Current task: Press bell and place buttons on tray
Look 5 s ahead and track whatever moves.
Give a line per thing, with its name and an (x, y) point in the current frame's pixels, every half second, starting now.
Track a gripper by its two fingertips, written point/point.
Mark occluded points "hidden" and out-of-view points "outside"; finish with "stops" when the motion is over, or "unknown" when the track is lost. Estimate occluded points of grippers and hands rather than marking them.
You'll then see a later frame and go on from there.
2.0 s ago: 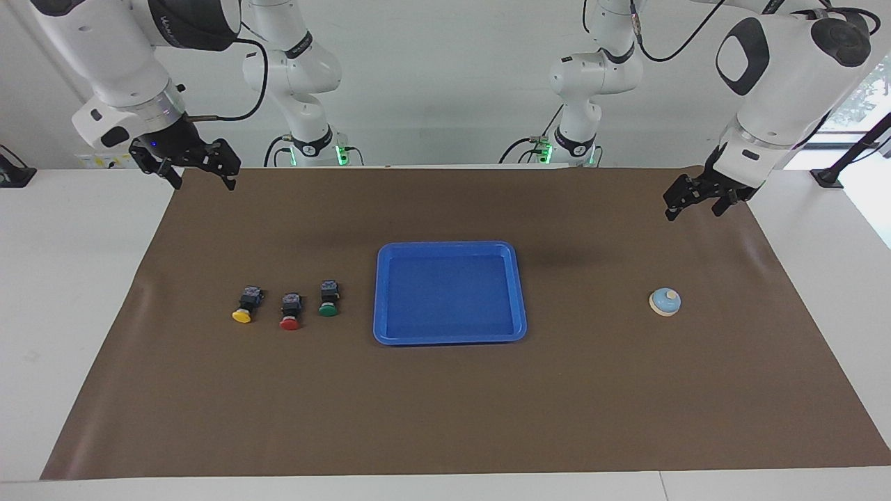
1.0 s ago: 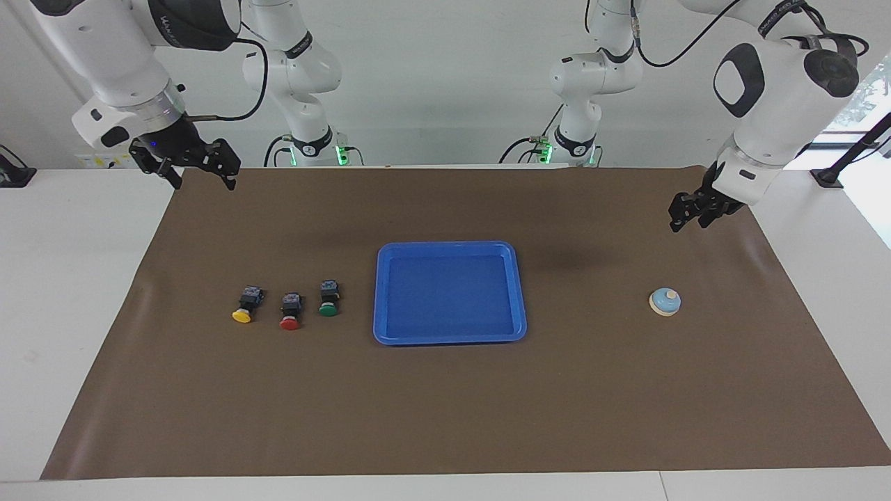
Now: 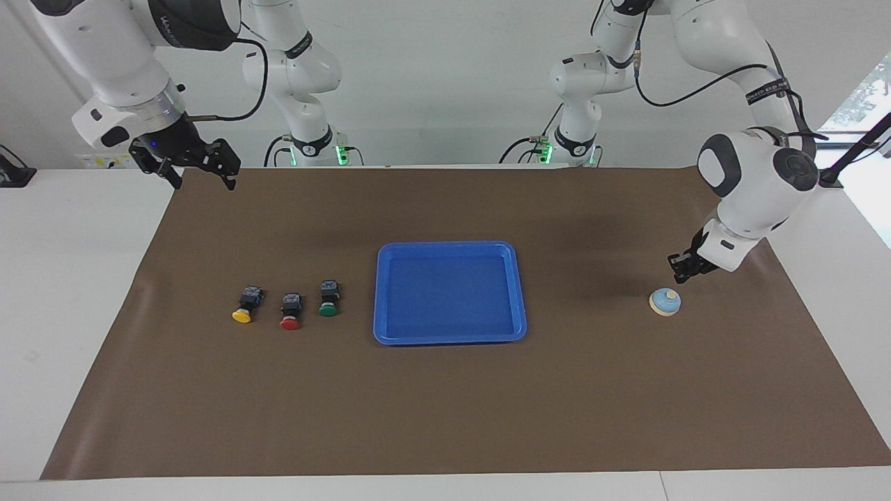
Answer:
robot's left gripper: (682, 279)/(682, 279) (674, 286)/(674, 286) (672, 291)/(673, 291) (681, 276)/(698, 274) (676, 221)/(717, 220) (671, 192)/(715, 192) (667, 187)/(711, 187) (662, 180)/(707, 181) stops
robot's right gripper: (179, 184)/(230, 185) (179, 184)/(230, 185) (179, 184)/(230, 185) (179, 184)/(230, 185) (179, 184)/(230, 185) (179, 184)/(230, 185) (179, 184)/(230, 185) (179, 184)/(230, 185) (179, 184)/(230, 185) (179, 184)/(230, 185) (164, 201)/(213, 203)

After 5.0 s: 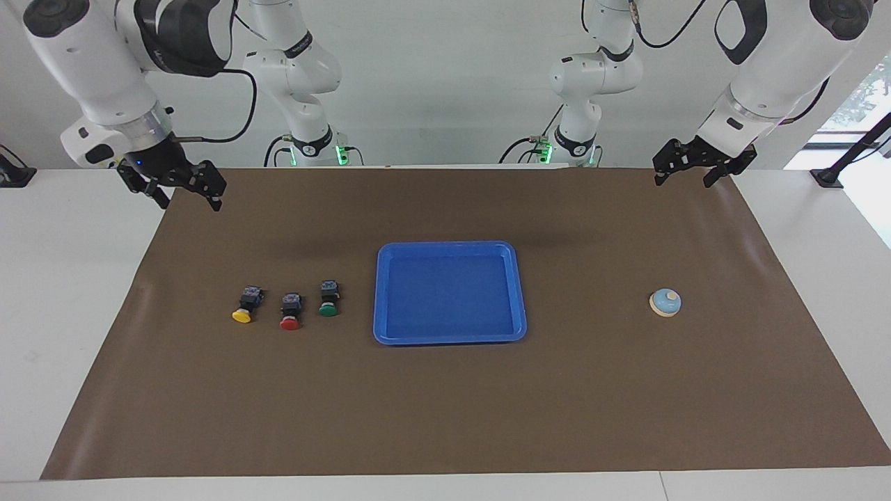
yellow push button: (246, 305) (246, 305) (246, 305) (246, 305) (246, 305) (250, 305) (351, 286) (406, 283) (406, 291) stops
robot's right gripper: (166, 203)/(214, 206) (187, 266)/(230, 269) (213, 285)/(254, 286) (223, 296)/(262, 297) (239, 296)/(258, 297) (249, 295)/(266, 295) (360, 269)/(378, 271) (401, 277)/(418, 278) (402, 282)/(419, 284) (397, 283)/(419, 285) (351, 278)/(391, 278)

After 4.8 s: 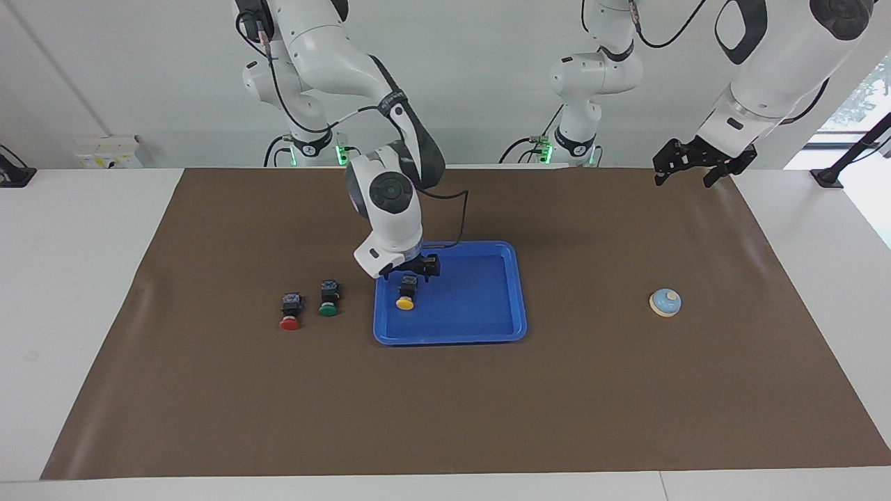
red push button: (291, 310) (291, 310) (291, 310) (291, 310) (291, 310) (292, 310) (324, 301) (363, 292) (412, 283) (436, 290) (437, 294)
robot's right gripper: (387, 277)/(424, 280) (290, 285)/(332, 283) (266, 295)/(305, 292) (261, 297)/(300, 295) (271, 300)/(309, 298) (279, 301)/(306, 299) (293, 299)/(309, 298) (358, 277)/(375, 277) (410, 270)/(426, 269) (429, 281)/(445, 281) (432, 282)/(448, 282)

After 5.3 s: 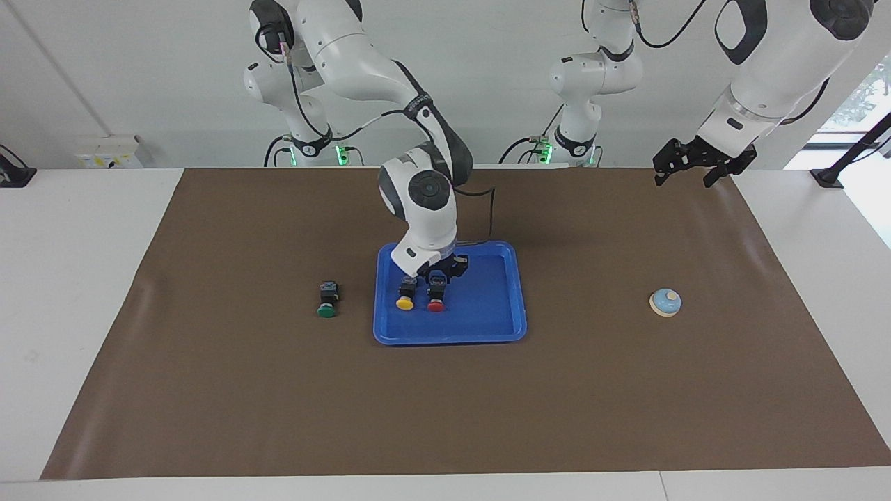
green push button: (329, 298) (329, 298) (329, 298) (329, 298) (330, 298) (339, 295) (391, 283) (457, 280) (474, 286) stops
robot's right gripper: (428, 281)/(447, 281) (392, 279)/(432, 280) (295, 300)/(336, 299) (307, 298)/(345, 296) (310, 299)/(345, 298) (332, 299)/(349, 298) (380, 280)/(400, 280) (458, 282)/(476, 282) (466, 288)/(483, 289) (455, 290)/(486, 292) (390, 269)/(433, 269)

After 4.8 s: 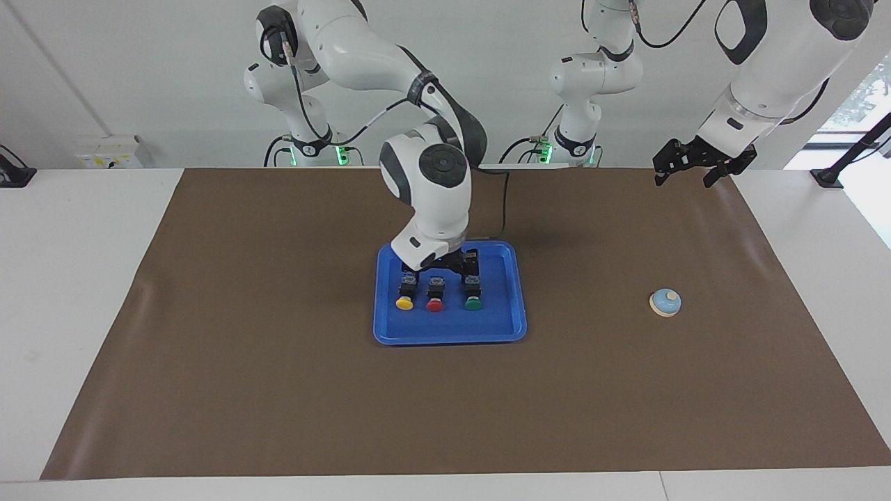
robot's left gripper: (663, 180)/(708, 181) (663, 180)/(708, 181) (663, 180)/(708, 181) (663, 180)/(708, 181) (663, 180)/(708, 181) (663, 180)/(707, 181) (683, 191)/(702, 190) (691, 233)/(692, 233) (683, 276)/(684, 276) (678, 287)/(678, 287) (673, 291)/(673, 291)
robot's right gripper: (419, 279)/(460, 281) (298, 240)/(345, 236) (211, 182)/(261, 181) (200, 186)/(249, 185) (195, 187)/(243, 186) (182, 186)/(232, 188) (183, 187)/(233, 187) stops

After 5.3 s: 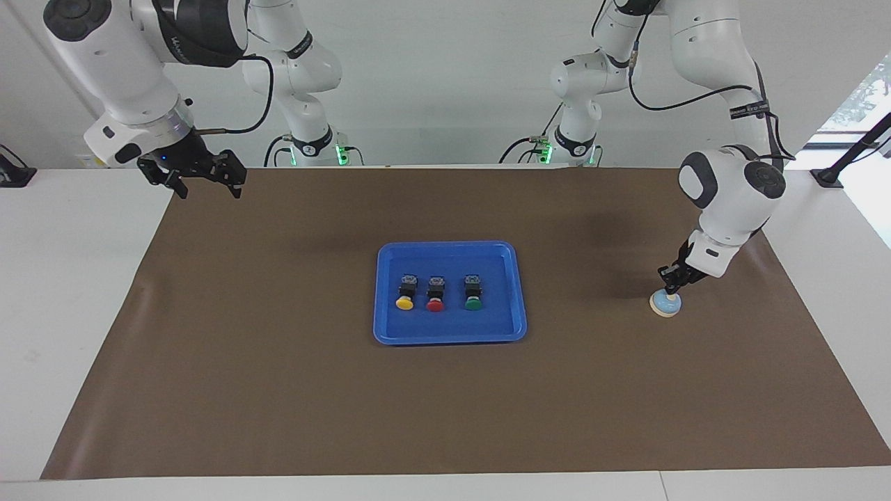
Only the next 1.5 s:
robot's left gripper: (673, 285)/(673, 285) (673, 246)/(700, 242) (660, 195)/(701, 192) (657, 191)/(700, 190)

